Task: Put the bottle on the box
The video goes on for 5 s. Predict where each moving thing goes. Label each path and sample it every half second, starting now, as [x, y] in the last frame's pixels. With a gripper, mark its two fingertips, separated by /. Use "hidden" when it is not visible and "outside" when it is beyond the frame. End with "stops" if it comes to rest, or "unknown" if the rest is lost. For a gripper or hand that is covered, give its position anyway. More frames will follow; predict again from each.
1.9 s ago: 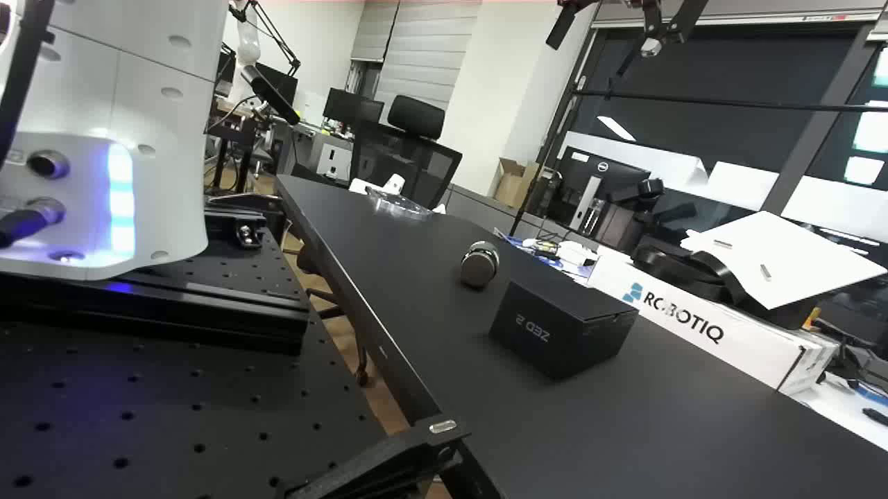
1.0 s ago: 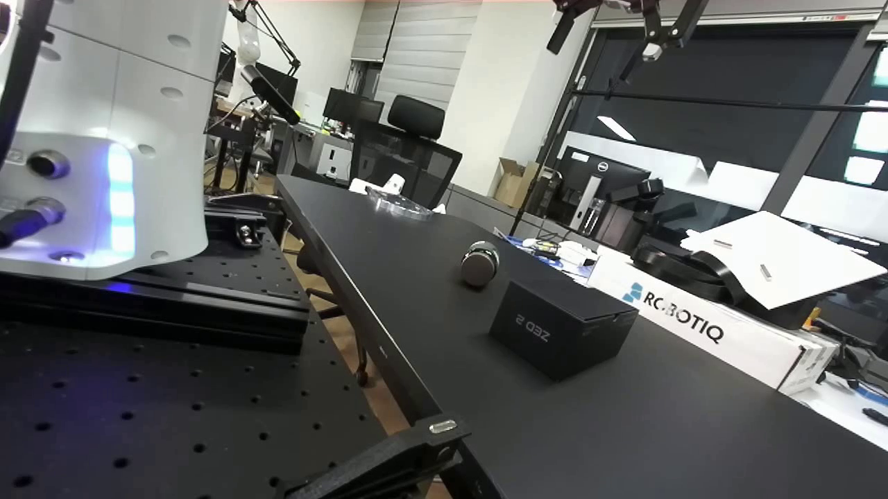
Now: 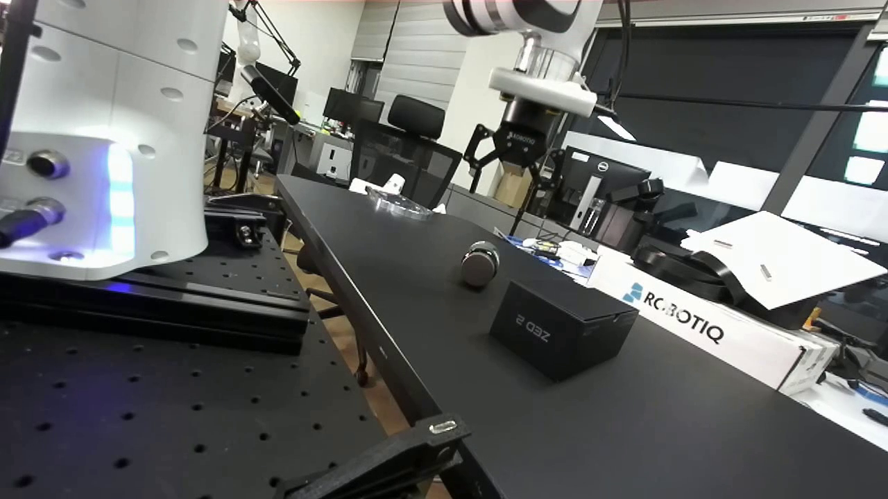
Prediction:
dark bottle with copper cap: [480, 265] [480, 265] [480, 265] [481, 263] [493, 254] [550, 225] [625, 195] [687, 193] [695, 202] [697, 204] [693, 211]
gripper: [527, 209]/[477, 193] [502, 242]/[456, 227] [508, 251]/[463, 238] [505, 266]/[460, 252] [505, 268]/[472, 260] [568, 233]/[531, 231] [640, 196]/[609, 203] [703, 190]/[688, 199] [708, 203]/[693, 209] [707, 203]/[692, 210] [705, 210]/[691, 214]

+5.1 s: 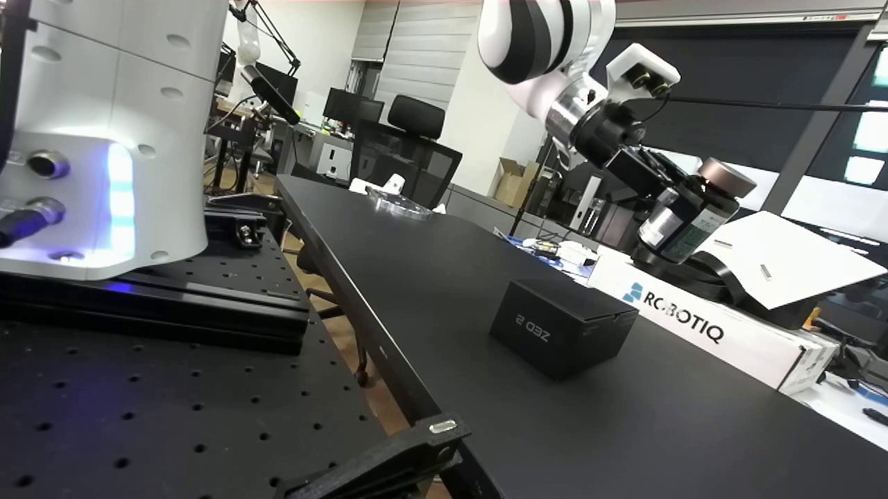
dark bottle with copper cap: [692, 212] [675, 229] [660, 240] [655, 252] [649, 262] [646, 264] [643, 265] [630, 258] [626, 258] [615, 257] [614, 256]
gripper: [704, 211]/[690, 215] [684, 228]/[672, 232] [670, 238]/[660, 242] [665, 249]/[655, 254] [657, 260]/[649, 265] [656, 267]/[647, 271] [655, 266]/[646, 270] [636, 257]/[629, 261] [632, 256]/[626, 259] [628, 252]/[619, 256] [632, 241]/[623, 245]

